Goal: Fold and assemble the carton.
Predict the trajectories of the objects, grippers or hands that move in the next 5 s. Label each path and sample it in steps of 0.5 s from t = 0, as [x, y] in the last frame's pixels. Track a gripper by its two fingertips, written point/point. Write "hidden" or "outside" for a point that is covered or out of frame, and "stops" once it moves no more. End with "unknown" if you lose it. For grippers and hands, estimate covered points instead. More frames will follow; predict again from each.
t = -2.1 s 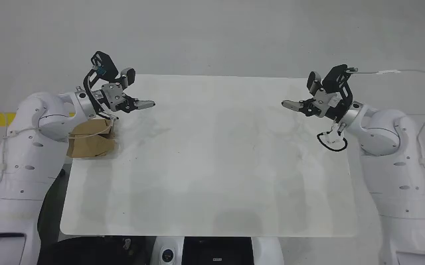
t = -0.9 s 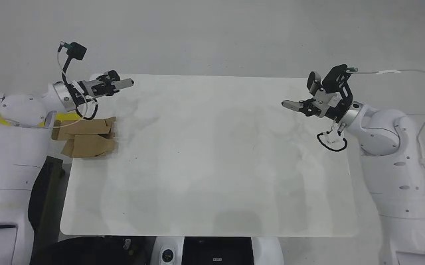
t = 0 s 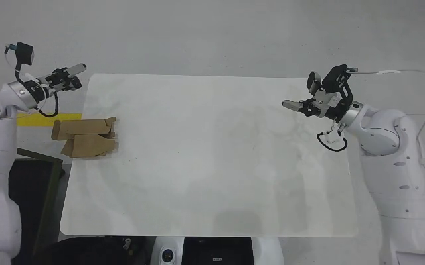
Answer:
brown cardboard carton: [87, 137] [87, 137] [87, 137] [87, 137] [89, 134] [94, 127] [104, 116] [114, 104] [155, 103] [185, 106] [198, 122]
robot's left gripper: [78, 79]/[84, 65] [48, 93]/[66, 80] [40, 121]/[61, 106] [47, 136]/[69, 123] [55, 135]/[70, 126] [60, 113]/[64, 109] [68, 91]/[68, 91] [87, 77]/[87, 77] [134, 71]/[134, 71] [170, 75]/[170, 75] [186, 92]/[186, 92]

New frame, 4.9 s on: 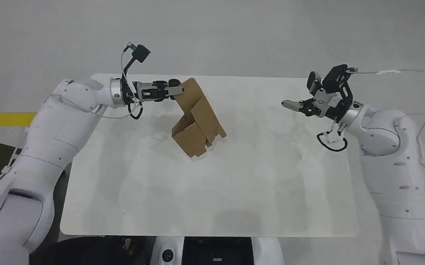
brown cardboard carton: [197, 119] [201, 131] [204, 140] [205, 142] [205, 140] [205, 140] [205, 138] [208, 114] [209, 104] [207, 103] [206, 111]
robot's left gripper: [185, 89]/[185, 89] [190, 100]/[190, 100] [197, 110]/[197, 110] [196, 111]/[196, 111] [195, 110]/[195, 110] [194, 108]/[194, 108] [189, 92]/[184, 104] [178, 100]/[174, 118] [184, 112]/[180, 134] [190, 123]/[190, 128] [188, 128]/[188, 128]
robot's right gripper: [282, 105]/[306, 77] [256, 118]/[265, 94] [231, 130]/[232, 101] [217, 137]/[215, 111] [205, 140]/[203, 126] [202, 135]/[202, 135] [203, 131]/[203, 131] [214, 103]/[214, 103] [212, 93]/[212, 93] [210, 93]/[210, 93] [215, 96]/[215, 88]

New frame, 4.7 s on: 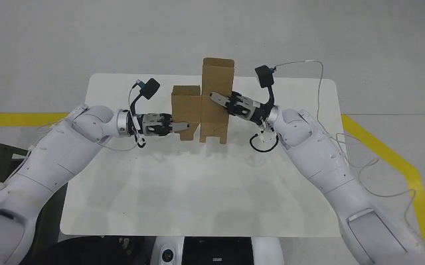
brown cardboard carton: [206, 103] [206, 117] [206, 130] [208, 141] [209, 143] [211, 131] [212, 111] [212, 98] [211, 97] [211, 98] [209, 100]
robot's left gripper: [190, 125]/[190, 125] [187, 131]/[187, 131] [186, 145]/[186, 145] [189, 157]/[189, 157] [189, 159]/[189, 159] [185, 141]/[186, 145] [171, 111]/[170, 119] [177, 109]/[173, 114] [181, 111]/[175, 116] [179, 113]/[171, 116] [177, 111]/[169, 112]
robot's right gripper: [210, 94]/[210, 94] [223, 107]/[225, 93] [237, 125]/[233, 114] [231, 130]/[227, 121] [222, 129]/[222, 129] [227, 120]/[227, 120] [228, 97]/[228, 97] [225, 87]/[225, 87] [225, 86]/[226, 86] [225, 88]/[225, 88] [221, 89]/[221, 89]

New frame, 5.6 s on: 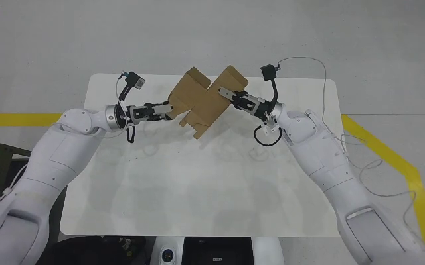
brown cardboard carton: [207, 100] [205, 101] [204, 101] [187, 110] [201, 129] [203, 133] [204, 138] [207, 141] [211, 143] [213, 145] [216, 141]
robot's left gripper: [175, 110]/[171, 108] [177, 108]/[176, 106] [177, 106]/[177, 106] [179, 109]/[179, 109] [190, 129]/[190, 129] [192, 135]/[192, 135] [193, 140]/[193, 140] [194, 143]/[194, 143] [194, 147]/[194, 147] [194, 149]/[194, 149] [191, 143]/[191, 153]
robot's right gripper: [219, 89]/[219, 89] [218, 90]/[218, 90] [218, 90]/[219, 90] [244, 102]/[244, 93] [238, 115]/[228, 106] [226, 126]/[221, 120] [220, 129]/[219, 125] [215, 133]/[214, 129] [214, 135]/[213, 133] [210, 142]/[209, 141] [211, 137]/[211, 137]

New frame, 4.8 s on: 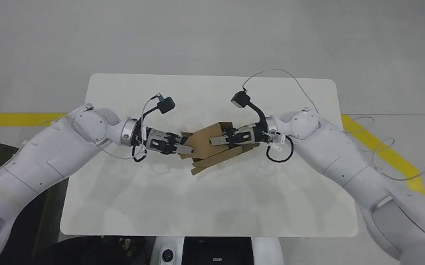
brown cardboard carton: [214, 146] [217, 134] [217, 122] [215, 123] [214, 123] [217, 125] [221, 127] [223, 129] [218, 129] [215, 131] [213, 137]
robot's left gripper: [194, 148]/[194, 152] [185, 132]/[181, 141] [182, 125]/[177, 129] [182, 118]/[177, 122] [181, 117]/[177, 122] [181, 117]/[177, 122] [190, 120]/[182, 125] [196, 125]/[179, 124] [205, 129]/[186, 128] [207, 127]/[191, 129] [193, 122]/[179, 121]
robot's right gripper: [209, 142]/[209, 142] [213, 130]/[213, 130] [212, 118]/[212, 118] [210, 119]/[210, 119] [210, 119]/[210, 119] [209, 120]/[209, 120] [214, 124]/[214, 124] [218, 125]/[219, 125] [212, 126]/[212, 125] [213, 124]/[213, 124] [210, 133]/[210, 133]

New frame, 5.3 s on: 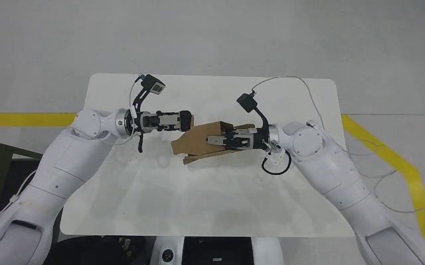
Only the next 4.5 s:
brown cardboard carton: [212, 140] [216, 129] [218, 118] [216, 113] [214, 108] [216, 110] [222, 115] [226, 122] [219, 124] [217, 123]
robot's left gripper: [193, 121]/[178, 119] [195, 122]/[181, 123] [198, 129]/[184, 131] [202, 136]/[189, 139] [205, 136]/[192, 139] [204, 136]/[191, 138] [194, 132]/[185, 135] [181, 125]/[179, 132] [178, 129]/[182, 140] [176, 122]/[177, 131]
robot's right gripper: [206, 140]/[206, 139] [211, 126]/[211, 126] [215, 115]/[215, 115] [215, 107]/[215, 107] [206, 113]/[206, 113] [207, 113]/[207, 113] [219, 116]/[219, 116] [225, 122]/[225, 121] [217, 125]/[217, 125] [215, 124]/[215, 124]

